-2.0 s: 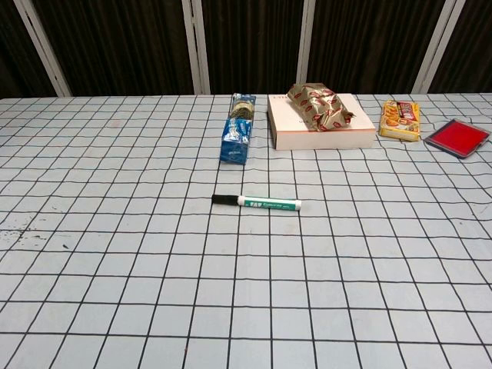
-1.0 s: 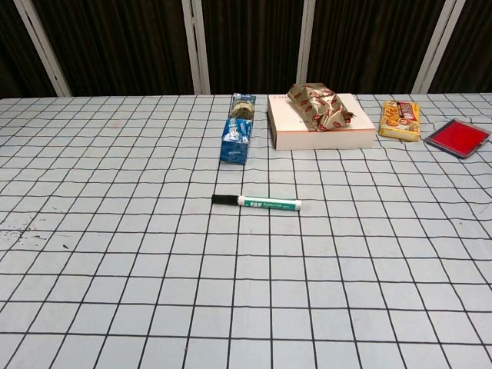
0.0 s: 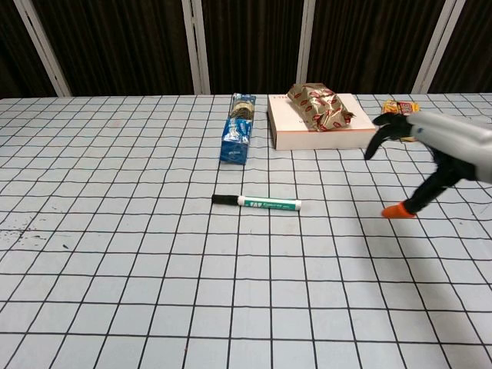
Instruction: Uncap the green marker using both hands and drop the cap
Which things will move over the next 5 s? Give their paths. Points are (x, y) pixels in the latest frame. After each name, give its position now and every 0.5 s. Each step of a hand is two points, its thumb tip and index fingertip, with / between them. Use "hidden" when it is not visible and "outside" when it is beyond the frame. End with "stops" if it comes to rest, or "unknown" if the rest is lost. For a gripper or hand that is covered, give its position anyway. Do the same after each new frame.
green and white marker: (265, 203) (265, 203) (265, 203) (265, 203) (266, 203) (269, 202) (270, 201) (269, 201) (268, 196) (261, 179) (260, 138)
black marker cap: (225, 200) (225, 200) (225, 200) (225, 200) (226, 200) (229, 200) (230, 200) (229, 200) (227, 195) (217, 175) (201, 134)
right robot hand: (384, 213)/(367, 158) (286, 220)/(276, 175) (272, 204)/(270, 179) (264, 205)/(263, 186) (262, 205)/(263, 189) (271, 206)/(273, 192) (279, 207)/(280, 194) (281, 208)/(282, 196) (278, 202)/(281, 190) (274, 185)/(275, 173) (278, 146)/(280, 130)

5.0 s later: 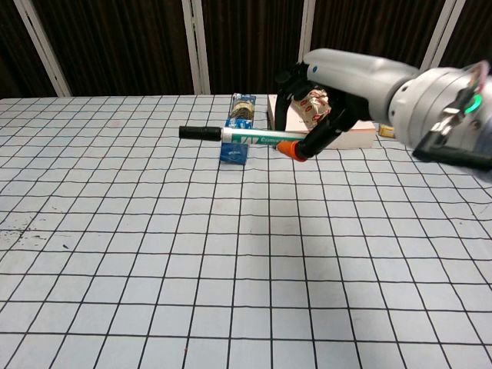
green and white marker: (260, 138) (238, 138) (225, 138) (220, 137) (223, 136) (227, 136) (230, 136) (231, 137) (234, 135) (250, 138) (284, 170)
black marker cap: (201, 134) (175, 135) (159, 135) (155, 134) (158, 133) (163, 133) (164, 133) (165, 134) (161, 129) (135, 123) (34, 137)
left robot hand: outside (71, 151)/(91, 70) (100, 156)/(116, 93) (131, 159)/(143, 105) (154, 156)/(161, 120) (163, 150)/(166, 122) (162, 145)/(164, 122) (162, 144)/(160, 124) (159, 140)/(155, 120) (134, 135)/(128, 115) (35, 149)/(25, 128)
right robot hand: (278, 146)/(280, 130) (258, 147)/(260, 130) (246, 146)/(248, 129) (241, 145)/(244, 129) (244, 144)/(247, 128) (248, 144)/(251, 128) (250, 145)/(253, 128) (252, 145)/(255, 129) (255, 143)/(258, 127) (272, 148)/(274, 132) (304, 178)/(305, 163)

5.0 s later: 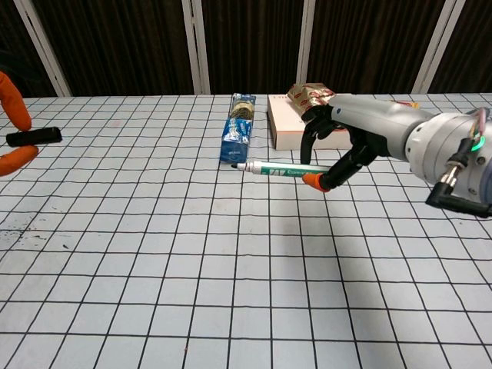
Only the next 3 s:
green and white marker: (284, 170) (280, 210) (279, 217) (282, 221) (285, 224) (288, 230) (290, 233)
black marker cap: (34, 137) (110, 195) (119, 215) (123, 223) stops
left robot hand: (35, 149)/(25, 128) (108, 204)/(105, 188) (131, 220)/(136, 192) (131, 206)/(136, 142) (87, 176)/(91, 87) (49, 156)/(50, 61) (18, 149)/(17, 49)
right robot hand: (304, 178)/(305, 163) (296, 217)/(297, 202) (297, 224)/(297, 210) (300, 228)/(300, 215) (302, 231)/(303, 218) (307, 237)/(299, 212) (322, 224)/(309, 175)

